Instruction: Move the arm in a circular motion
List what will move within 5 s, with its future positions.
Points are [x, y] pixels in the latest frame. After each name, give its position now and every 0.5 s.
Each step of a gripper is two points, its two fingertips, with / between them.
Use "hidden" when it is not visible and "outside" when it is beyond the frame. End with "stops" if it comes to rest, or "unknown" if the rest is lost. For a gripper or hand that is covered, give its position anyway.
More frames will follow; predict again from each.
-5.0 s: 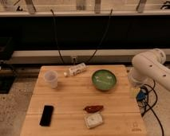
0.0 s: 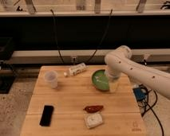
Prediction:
robot's right gripper: [112, 92]/[105, 75] [111, 92]/[105, 75] [111, 92]/[104, 76] [111, 93]/[104, 76] [110, 93]/[103, 77] [110, 94]/[102, 77] [109, 94]/[101, 77] [109, 94]/[101, 77] stops

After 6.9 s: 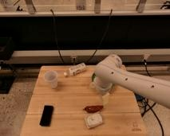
robot's right gripper: [104, 105]/[91, 88] [117, 108]/[104, 90] [129, 105]/[118, 86] [125, 93]/[117, 77] [112, 91]/[104, 75] [98, 92]/[87, 77] [94, 105]/[79, 90] [104, 113]/[88, 97] [122, 112]/[106, 95] [124, 101]/[111, 85] [116, 95]/[104, 80]

